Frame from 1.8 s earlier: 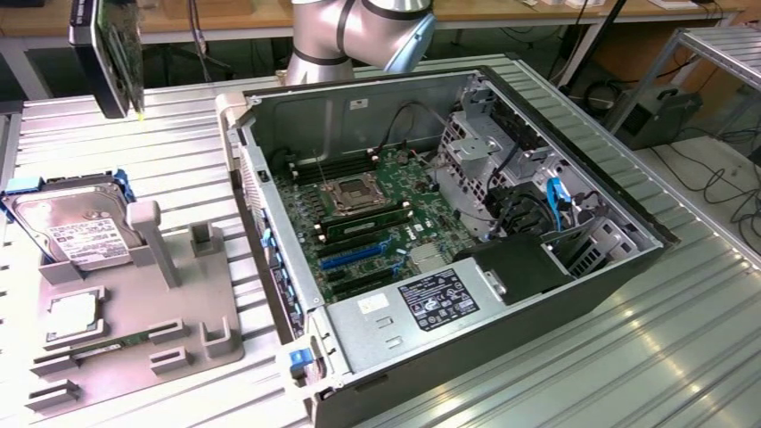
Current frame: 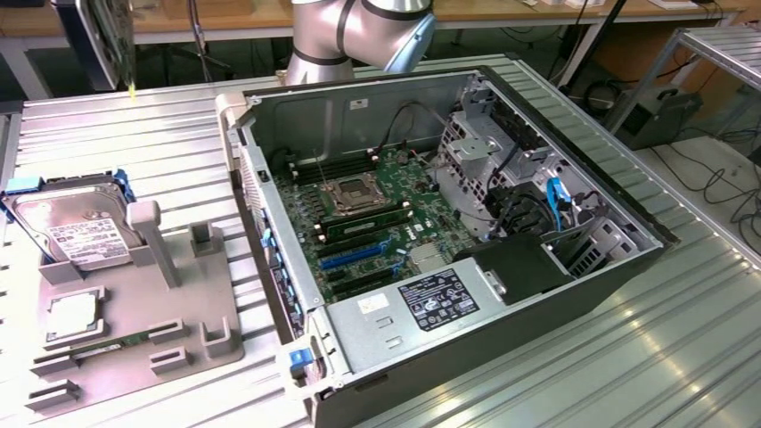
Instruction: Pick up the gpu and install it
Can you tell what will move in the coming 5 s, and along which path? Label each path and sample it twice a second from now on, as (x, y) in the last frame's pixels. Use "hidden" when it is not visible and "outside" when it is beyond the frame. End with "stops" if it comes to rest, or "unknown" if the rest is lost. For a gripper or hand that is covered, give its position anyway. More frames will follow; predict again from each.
black graphics card: (100, 34) (98, 30) (95, 26) (93, 22) (90, 18) (89, 14) (87, 10) (85, 7) (85, 4) (87, 2) (90, 1)

